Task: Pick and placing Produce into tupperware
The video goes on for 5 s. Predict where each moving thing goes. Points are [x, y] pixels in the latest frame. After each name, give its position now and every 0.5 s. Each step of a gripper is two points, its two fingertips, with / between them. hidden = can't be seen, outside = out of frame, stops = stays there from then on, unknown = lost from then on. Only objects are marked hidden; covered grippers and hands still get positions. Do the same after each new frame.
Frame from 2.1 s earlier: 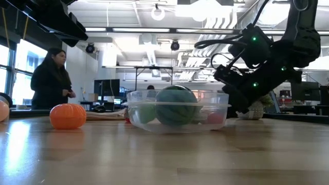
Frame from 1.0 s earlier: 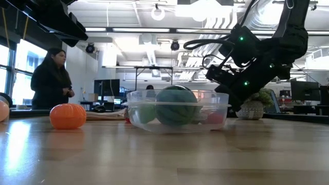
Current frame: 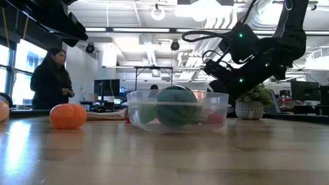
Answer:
robot's right gripper: [192, 114]/[193, 114] [191, 85]/[191, 85] [196, 76]/[196, 77] [198, 89]/[198, 90] [188, 100]/[188, 101] [189, 101]/[188, 102] [179, 83]/[179, 84] [183, 57]/[184, 59] [196, 66]/[197, 67] [220, 79]/[221, 80] [239, 65]/[237, 67]

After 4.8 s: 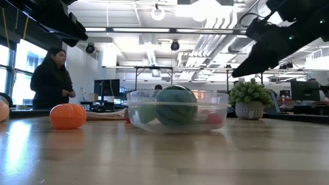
robot's left gripper: [87, 38]/[87, 38] [87, 38]/[87, 38] [87, 38]/[87, 38] [87, 38]/[87, 38] [87, 38]/[87, 38] [94, 27]/[94, 27] [101, 13]/[101, 13] [114, 15]/[114, 15] [132, 52]/[132, 52] [148, 82]/[148, 82] [154, 95]/[154, 95]
robot's right gripper: [231, 75]/[231, 77] [253, 57]/[250, 60] [265, 51]/[262, 55] stops

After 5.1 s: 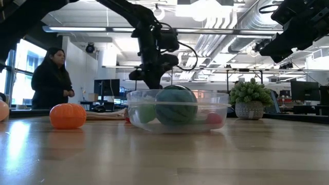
robot's left gripper: [156, 95]/[156, 95] [156, 95]/[156, 94] [148, 108]/[145, 108] [158, 108]/[154, 109] [160, 108]/[156, 109] [163, 111]/[155, 112] [164, 111]/[156, 113] [160, 116]/[153, 117] stops

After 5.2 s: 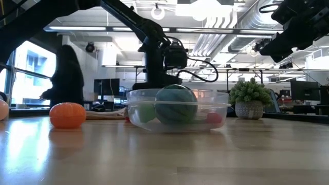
small red cherry: hidden hidden hidden hidden hidden [170, 72] [179, 72] hidden hidden hidden hidden
robot's left gripper: [158, 115]/[154, 117] [158, 115]/[154, 117] [157, 115]/[155, 117] [158, 115]/[155, 116] [158, 104]/[156, 104] [171, 75]/[168, 71] [181, 76]/[175, 73] [190, 90]/[184, 89] [186, 101]/[180, 100] [189, 101]/[183, 100] [192, 101]/[182, 98]

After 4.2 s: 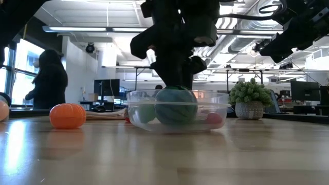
robot's left gripper: [188, 101]/[181, 100] [189, 101]/[182, 100] [192, 95]/[185, 91] [146, 90]/[139, 86] [142, 62]/[139, 58] [120, 91]/[116, 90] [127, 100]/[119, 102] [134, 103]/[126, 105] [134, 108]/[126, 110] [142, 109]/[129, 112] [143, 110]/[127, 113]

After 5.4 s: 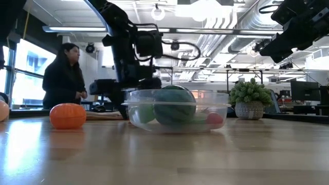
red strawberry: hidden hidden hidden hidden hidden [148, 95] [158, 70] [154, 76] [153, 86] [152, 92] hidden
robot's left gripper: [143, 115]/[127, 119] [144, 117]/[130, 121] [141, 117]/[132, 120] [142, 117]/[133, 120] [142, 117]/[134, 119] [153, 95]/[147, 97] [160, 68]/[152, 67] [158, 79]/[150, 78] [157, 92]/[148, 92] [156, 99]/[148, 99] [158, 99]/[149, 100]

